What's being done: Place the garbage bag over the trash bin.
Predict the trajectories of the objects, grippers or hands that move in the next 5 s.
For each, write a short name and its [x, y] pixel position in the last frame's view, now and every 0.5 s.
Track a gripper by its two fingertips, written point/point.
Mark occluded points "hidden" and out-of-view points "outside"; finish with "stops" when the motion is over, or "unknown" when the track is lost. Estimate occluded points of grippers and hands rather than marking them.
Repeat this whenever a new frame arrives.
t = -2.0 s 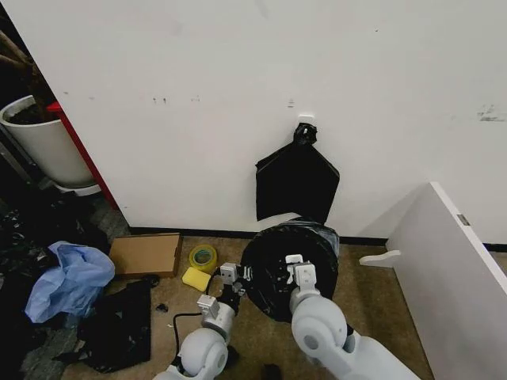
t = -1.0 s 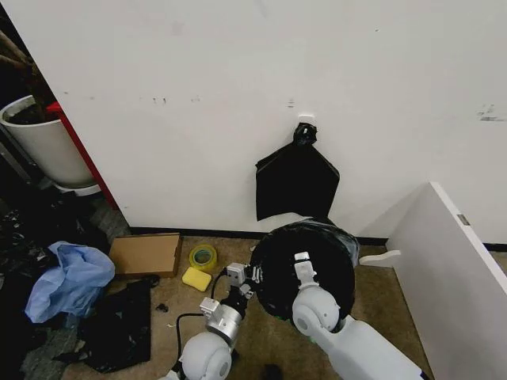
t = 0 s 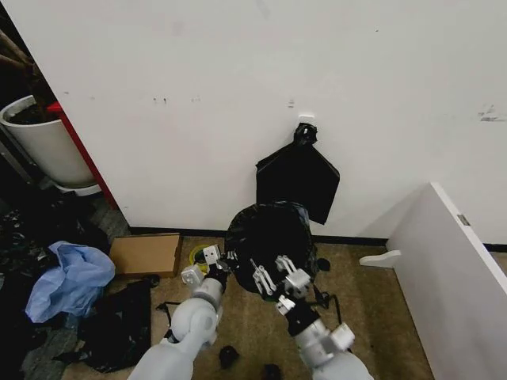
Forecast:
black garbage bag: [271, 250] [258, 245] [254, 241] [253, 239] [255, 239] [258, 237] [259, 236] [256, 239] [254, 250] [255, 271] [256, 274]
pale green trash bin: [274, 250] [263, 245] [259, 242] [257, 240] [260, 239] [263, 238] [265, 238] [262, 238] [259, 247] [260, 264] [261, 265]
robot's left gripper: [236, 245]/[236, 245] [229, 249]/[229, 249] [220, 247]/[220, 246] [221, 245]/[221, 245] [222, 246]/[222, 246] [224, 242]/[224, 242] [227, 243]/[227, 243] [225, 246]/[225, 246] [219, 247]/[219, 247] [223, 250]/[223, 250] [221, 250]/[221, 250]
robot's right gripper: [259, 242]/[248, 247] [328, 246]/[304, 234] [307, 262]/[290, 246] [300, 260]/[289, 249] [295, 255]/[294, 254] [309, 256]/[309, 256] [312, 260]/[312, 260] [323, 263]/[314, 253] [340, 231]/[329, 217] [315, 245]/[289, 243] [320, 239]/[297, 234]

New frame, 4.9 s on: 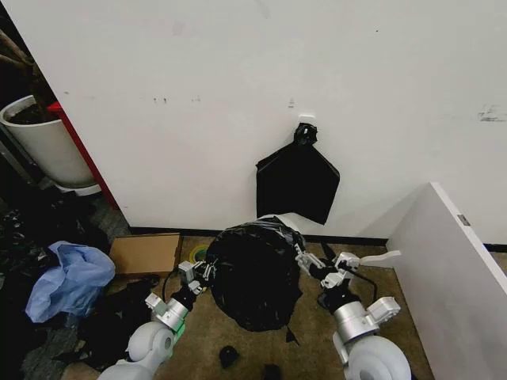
black garbage bag: [256, 274] [258, 275] [258, 261] [258, 248] [258, 272] [256, 292] stops
pale green trash bin: [261, 265] [263, 264] [264, 258] [264, 251] [260, 277] [254, 296] stops
robot's left gripper: [222, 250]/[222, 250] [224, 250]/[224, 250] [218, 244]/[218, 244] [219, 254]/[219, 254] [223, 282]/[223, 282] [215, 293]/[218, 292] [186, 293]/[205, 285] [172, 273]/[202, 260] [176, 232]/[208, 226] [177, 232]/[212, 232] [179, 234]/[213, 234]
robot's right gripper: [318, 240]/[295, 236] [322, 248]/[295, 247] [341, 229]/[311, 232] [346, 239]/[315, 236] [369, 252]/[335, 242] [367, 251]/[335, 240] [366, 252]/[334, 241] [366, 250]/[333, 240] [373, 238]/[337, 237] [374, 242]/[337, 243] [378, 244]/[341, 243]

